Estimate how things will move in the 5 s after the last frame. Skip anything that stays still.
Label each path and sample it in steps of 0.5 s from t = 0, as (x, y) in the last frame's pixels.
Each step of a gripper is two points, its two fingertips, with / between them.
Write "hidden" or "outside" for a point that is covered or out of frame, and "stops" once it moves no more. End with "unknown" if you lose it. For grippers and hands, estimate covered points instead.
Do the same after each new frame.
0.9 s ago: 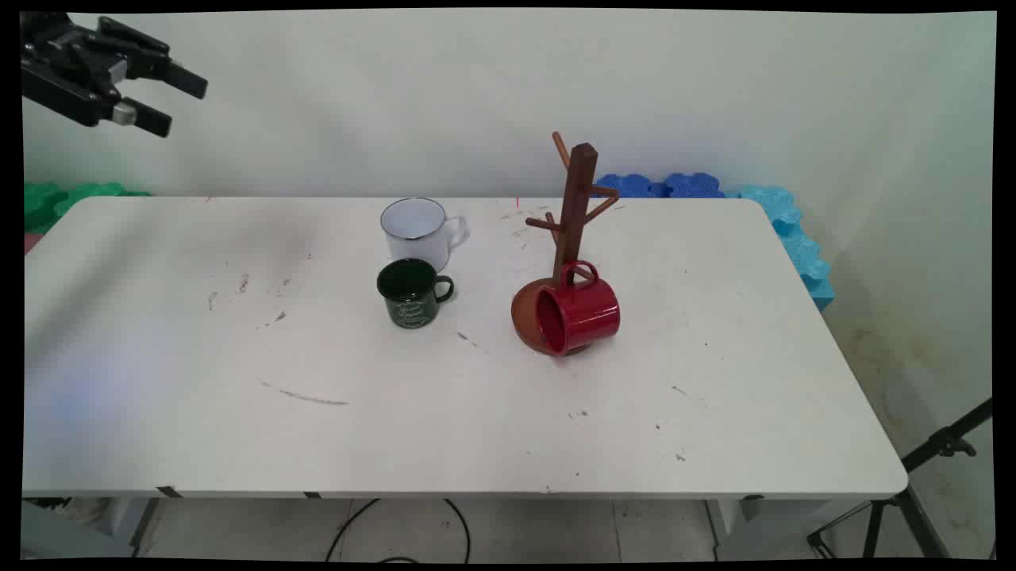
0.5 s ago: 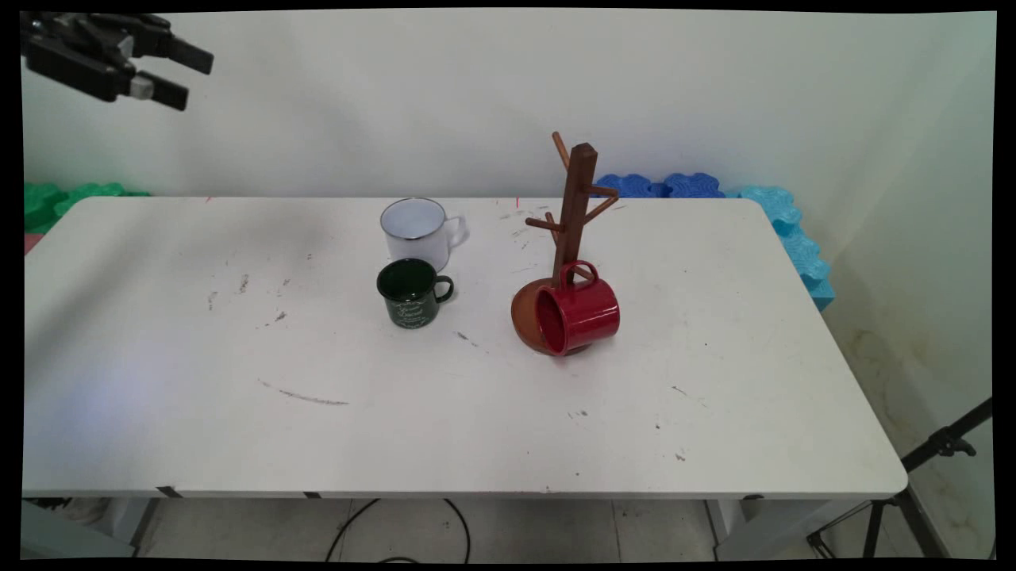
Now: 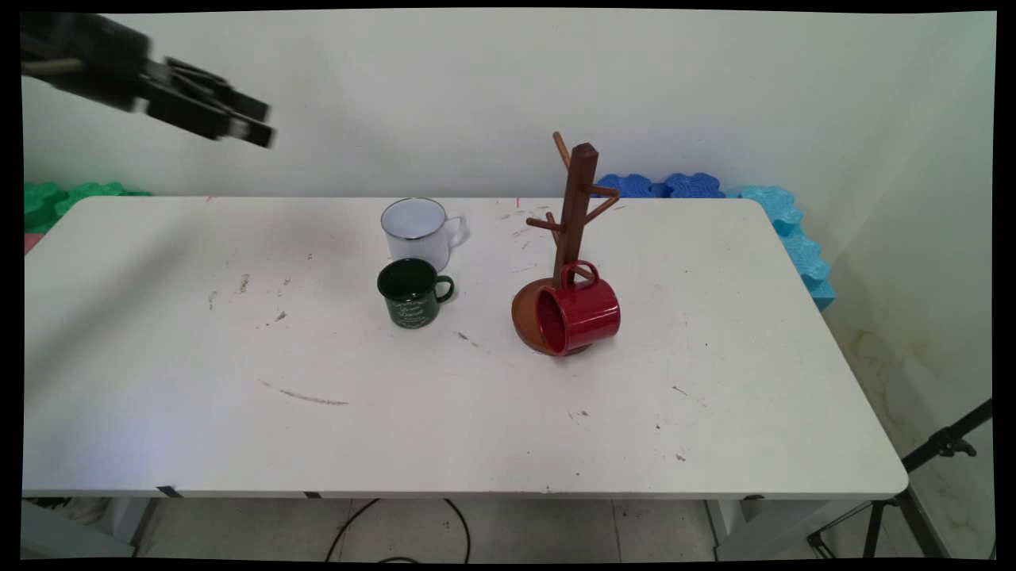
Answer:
red mug: (578, 311) (578, 311) (578, 311) (578, 311) (578, 311) (578, 311) (578, 311) (578, 311) (580, 310) (589, 309) (598, 312)
black robot gripper: (270, 138)/(267, 113) (385, 214)/(368, 186) (480, 286)/(454, 249) (531, 323)/(501, 284) (552, 337)/(524, 299) (574, 352)/(546, 314) (591, 352)/(565, 317) (603, 346)/(577, 314) (608, 340)/(589, 316) (609, 336)/(603, 328) (617, 341)/(611, 332)

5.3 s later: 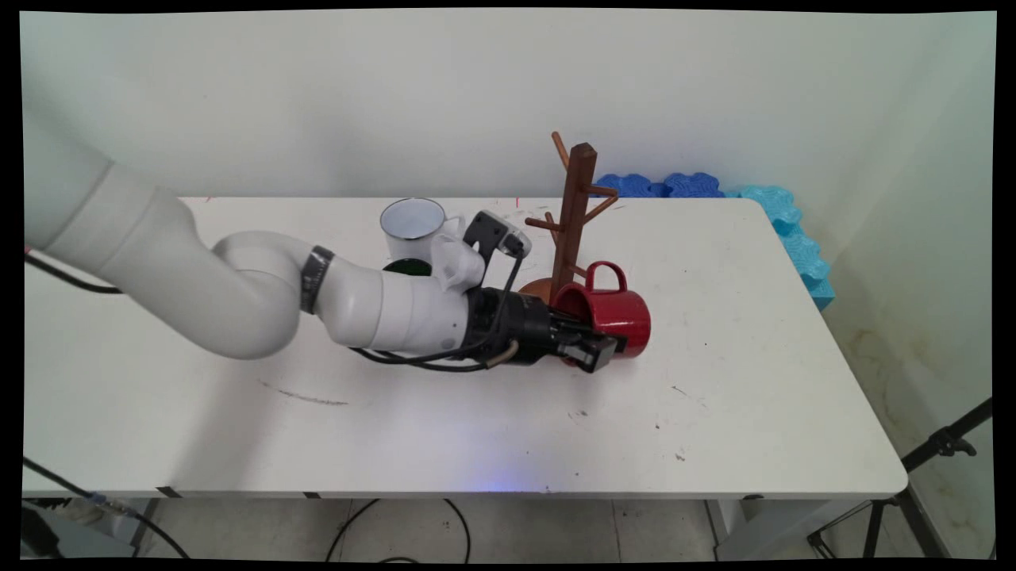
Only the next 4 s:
red mug: (603, 317) (579, 316) (554, 316) (517, 327) (472, 329) (422, 323) (401, 338) (407, 349) (416, 355)
black robot gripper: (622, 346)/(616, 336) (593, 348)/(588, 339) (564, 351)/(560, 341) (521, 364)/(519, 355) (468, 366)/(468, 357) (411, 358)/(413, 348) (390, 371)/(393, 362) (396, 383)/(397, 374) (405, 389)/(406, 379)

